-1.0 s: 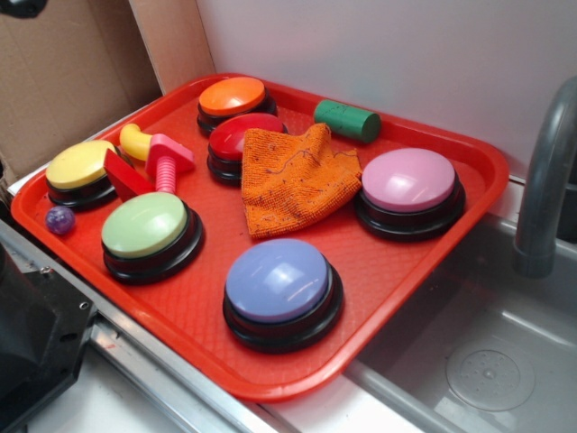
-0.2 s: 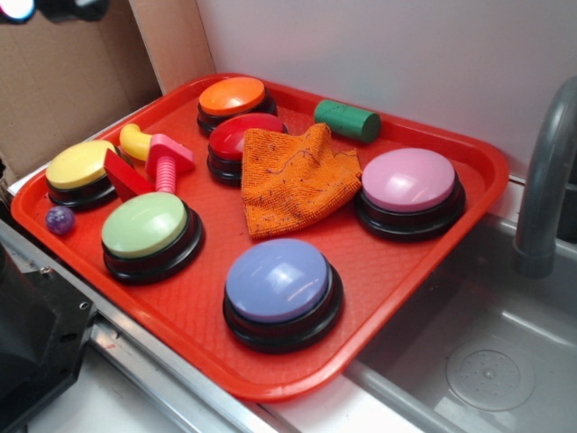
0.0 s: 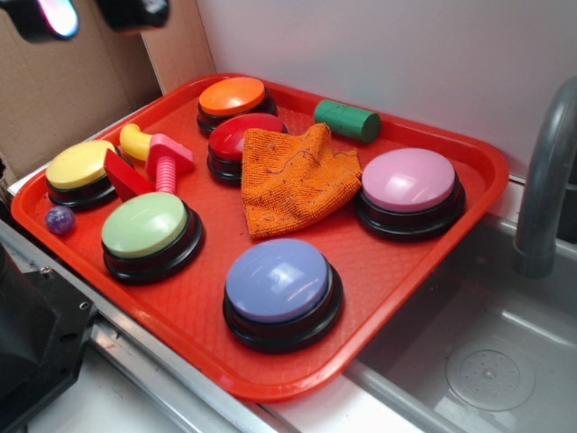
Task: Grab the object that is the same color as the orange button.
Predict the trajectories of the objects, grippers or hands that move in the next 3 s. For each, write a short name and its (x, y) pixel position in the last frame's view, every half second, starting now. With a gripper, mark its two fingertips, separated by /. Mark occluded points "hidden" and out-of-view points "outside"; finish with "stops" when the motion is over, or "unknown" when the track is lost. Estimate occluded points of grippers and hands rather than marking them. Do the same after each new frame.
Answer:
orange cloth: (296, 179) (296, 179) (296, 179) (296, 179) (296, 181) (293, 181) (281, 176)
robot's right gripper: (82, 51)/(154, 39) (182, 127)/(259, 108) (218, 168)/(288, 148) (232, 192)/(296, 175) (250, 197)/(292, 186) (259, 198)/(279, 193) (228, 139)/(247, 139)

